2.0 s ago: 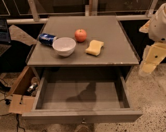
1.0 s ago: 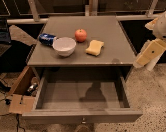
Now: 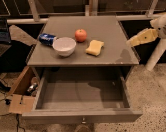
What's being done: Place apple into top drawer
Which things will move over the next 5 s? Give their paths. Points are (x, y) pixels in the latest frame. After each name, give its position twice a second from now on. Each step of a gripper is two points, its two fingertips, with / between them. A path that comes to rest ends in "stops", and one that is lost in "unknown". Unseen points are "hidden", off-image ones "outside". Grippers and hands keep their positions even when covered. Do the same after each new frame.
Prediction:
robot gripper: (128, 44)/(132, 39) (125, 41)/(129, 36) (126, 42)/(130, 37) (115, 41)/(119, 36) (106, 41)/(110, 36) (97, 41)/(100, 36) (88, 41)/(91, 36) (85, 41)/(88, 35) (82, 41)/(85, 35) (79, 42)/(82, 35) (78, 43)/(80, 36)

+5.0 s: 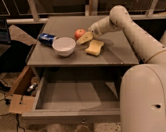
red apple: (81, 36) (81, 36) (81, 35) (81, 35) (80, 34) (85, 29) (92, 26) (98, 28) (104, 27) (104, 32) (104, 37)
robot gripper: (78, 43)/(80, 36) (77, 43)/(79, 36) (77, 42)/(79, 35) (77, 41)/(79, 34) (77, 41)/(79, 34) (82, 36)/(84, 28) (89, 35)/(92, 25) (95, 38)/(98, 25) (101, 40)/(104, 23) (100, 45)/(105, 27) (99, 51)/(105, 32)

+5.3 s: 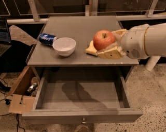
red apple: (104, 41) (107, 57) (109, 74) (105, 82) (99, 85) (99, 87) (100, 89) stops
robot gripper: (99, 54)/(106, 35) (101, 69)/(108, 52) (102, 84)/(109, 70) (99, 91)/(105, 79) (94, 95)/(99, 83) (95, 96)/(99, 86) (97, 98)/(100, 88) stops

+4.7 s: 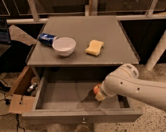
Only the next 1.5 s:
red apple: (100, 90) (99, 90) (98, 90) (95, 92)
robot gripper: (96, 99)/(100, 89) (96, 99)/(99, 89) (95, 100)/(98, 89) (93, 104)/(98, 89)

